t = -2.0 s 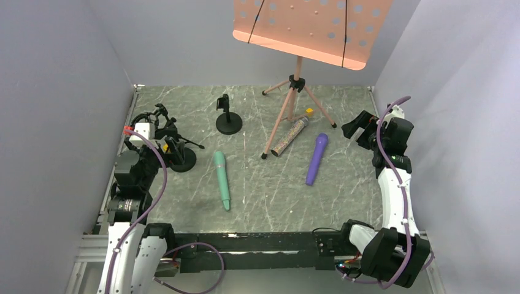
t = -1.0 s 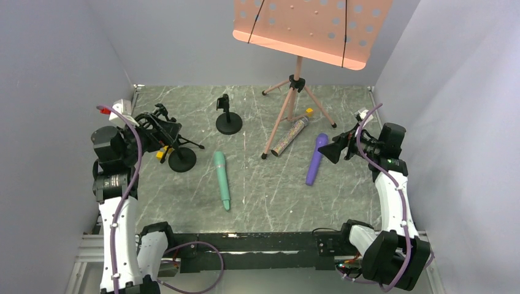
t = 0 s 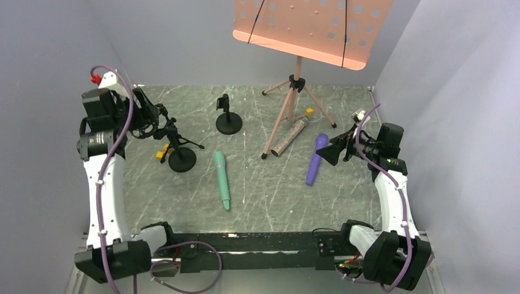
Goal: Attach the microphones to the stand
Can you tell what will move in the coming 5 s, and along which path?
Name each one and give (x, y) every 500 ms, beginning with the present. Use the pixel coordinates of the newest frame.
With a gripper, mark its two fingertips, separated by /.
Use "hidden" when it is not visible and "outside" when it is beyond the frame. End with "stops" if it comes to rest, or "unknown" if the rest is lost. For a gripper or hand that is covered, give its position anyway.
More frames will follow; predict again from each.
black tripod stand with shock mount: (165, 132) (165, 132) (165, 132) (165, 132) (165, 132) (166, 131) (166, 126) (164, 117) (163, 108) (172, 102) (182, 96)
robot's left gripper: (138, 116)/(158, 110) (144, 116)/(157, 113) (149, 104)/(162, 104) (153, 110)/(162, 113) (155, 111)/(165, 114) (155, 110)/(162, 112) (156, 109)/(161, 111) (153, 105)/(158, 106) (147, 89)/(152, 91) (165, 75)/(171, 77) (167, 74)/(173, 76)

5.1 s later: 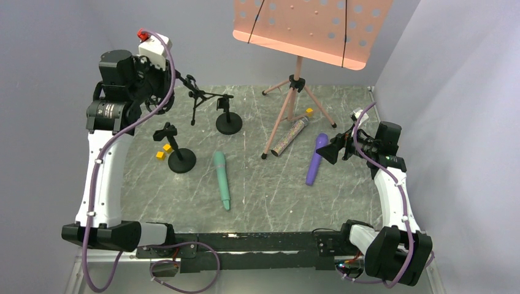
black tripod stand with shock mount: (185, 94) (227, 135) (253, 168) (262, 172) stops
robot's left gripper: (169, 74)/(175, 77) (207, 109)/(211, 112) (249, 149)/(252, 154) (259, 149)/(264, 156) (254, 142)/(270, 163) (247, 139)/(265, 160) (204, 129)/(225, 136) (207, 153)/(226, 154) (208, 167)/(228, 163) (213, 168)/(235, 166) (214, 159)/(236, 160)
robot's right gripper: (317, 150)/(330, 140) (317, 150)/(331, 140) (317, 149)/(331, 140) (317, 150)/(331, 140) (318, 150)/(332, 140) (318, 150)/(332, 140) (318, 148)/(333, 140) (320, 142)/(337, 140) (321, 142)/(337, 140) (321, 142)/(337, 140) (308, 143)/(322, 143)

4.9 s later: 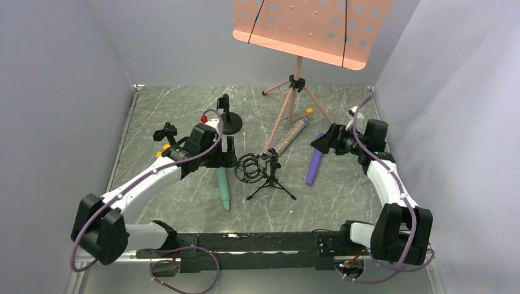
glittery microphone with silver head: (291, 136) (291, 136) (291, 136) (293, 137) (300, 141) (303, 143) (301, 132) (300, 138) (285, 118) (273, 121) (268, 125)
robot's left gripper: (214, 161)/(236, 161) (209, 159)/(231, 160) (206, 162)/(228, 163) (205, 162)/(227, 163) (204, 163)/(226, 165) (205, 164)/(225, 165) (203, 161)/(224, 163) (223, 148)/(238, 153) (255, 124)/(265, 130) (267, 111)/(275, 114) (268, 114)/(273, 116)
robot's right gripper: (311, 143)/(325, 143) (286, 141)/(304, 146) (286, 134)/(304, 143) (283, 137)/(299, 145) (294, 143)/(303, 146) (295, 149)/(304, 152) (299, 133)/(307, 134) (303, 148)/(310, 144) (286, 131)/(289, 123) (277, 134)/(278, 128) (279, 141)/(280, 127)

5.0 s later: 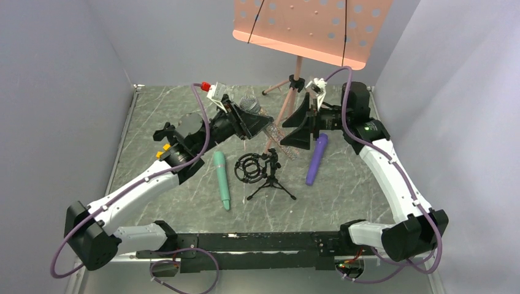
glittery microphone with silver head: (267, 126) (240, 126) (245, 135) (246, 137) (243, 141) (242, 144) (241, 148) (242, 150) (246, 154) (246, 166) (244, 166)
robot's left gripper: (267, 115)/(272, 117) (239, 107)/(245, 116) (248, 125)/(255, 132) (249, 125)/(256, 133) (247, 128)/(254, 136) (247, 132)/(253, 141) (245, 135)/(251, 145) (246, 141)/(252, 150) (252, 140)/(258, 149) (251, 158)/(256, 166) (250, 157)/(256, 166)
robot's right gripper: (281, 141)/(283, 125) (302, 151)/(311, 134) (304, 153)/(313, 136) stops

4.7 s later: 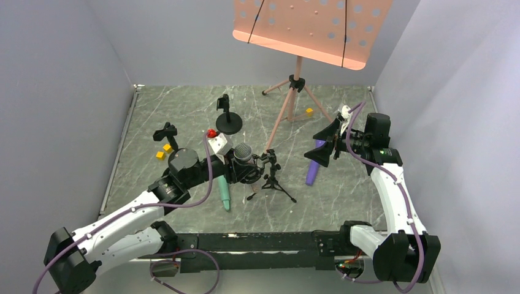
black tripod stand with shock mount: (264, 175) (259, 172) (255, 169) (256, 169) (257, 169) (257, 169) (256, 168) (283, 153) (322, 135) (353, 135) (356, 131)
glittery microphone with silver head: (246, 166) (241, 166) (242, 166) (245, 165) (246, 165) (246, 165) (246, 161) (273, 142) (311, 119) (348, 112) (353, 107)
robot's left gripper: (252, 158)/(257, 166) (242, 156)/(254, 172) (239, 157)/(252, 174) (235, 156)/(249, 172) (220, 154)/(237, 169) (214, 157)/(232, 171) (214, 158)/(232, 171) (210, 159)/(227, 173) (209, 159)/(226, 174) stops
robot's right gripper: (305, 153)/(313, 136) (304, 158)/(310, 139) (289, 175)/(289, 153) (275, 165)/(275, 142) (260, 156)/(259, 139) (256, 157)/(255, 149) (254, 153)/(254, 151) (265, 146)/(265, 144) (328, 122)/(329, 120) (363, 121)/(365, 120) (367, 116)/(369, 115)

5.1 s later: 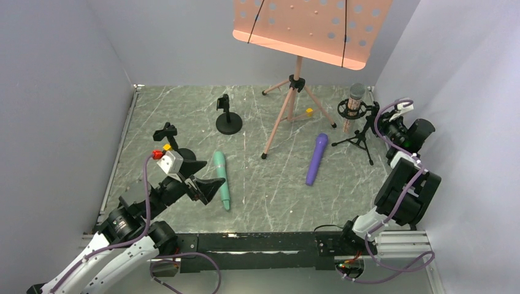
black round-base microphone stand: (228, 116) (228, 116) (228, 116) (228, 116) (228, 116) (228, 116) (228, 116) (228, 116) (228, 118) (243, 130) (264, 164)
robot's left gripper: (207, 162)/(225, 177) (208, 162)/(225, 177) (209, 163)/(226, 178) (211, 160)/(230, 172) (188, 128)/(211, 133) (168, 133)/(194, 138) (204, 107)/(221, 109) (213, 101)/(222, 103) (222, 102)/(222, 102) (228, 106)/(228, 106) (256, 147)/(256, 147)
robot's right gripper: (367, 116)/(369, 115) (359, 122)/(373, 116) (367, 131)/(387, 126) (356, 151)/(375, 141) (308, 169)/(317, 151) (299, 177)/(302, 159) stops

